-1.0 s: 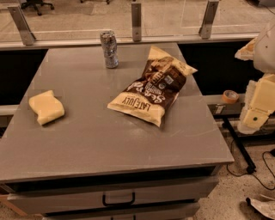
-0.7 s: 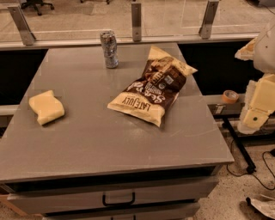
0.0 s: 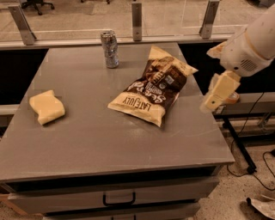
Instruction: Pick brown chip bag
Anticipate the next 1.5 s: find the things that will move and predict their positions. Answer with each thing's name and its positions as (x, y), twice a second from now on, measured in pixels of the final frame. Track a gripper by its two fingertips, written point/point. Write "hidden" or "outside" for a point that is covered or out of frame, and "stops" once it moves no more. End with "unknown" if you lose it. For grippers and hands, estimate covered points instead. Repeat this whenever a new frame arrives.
brown chip bag: (153, 87) (153, 87) (153, 87) (147, 83)
robot gripper with yellow fingers: (206, 111)/(202, 107) (181, 97)/(178, 93) (162, 86)/(160, 80) (156, 79)/(154, 76)

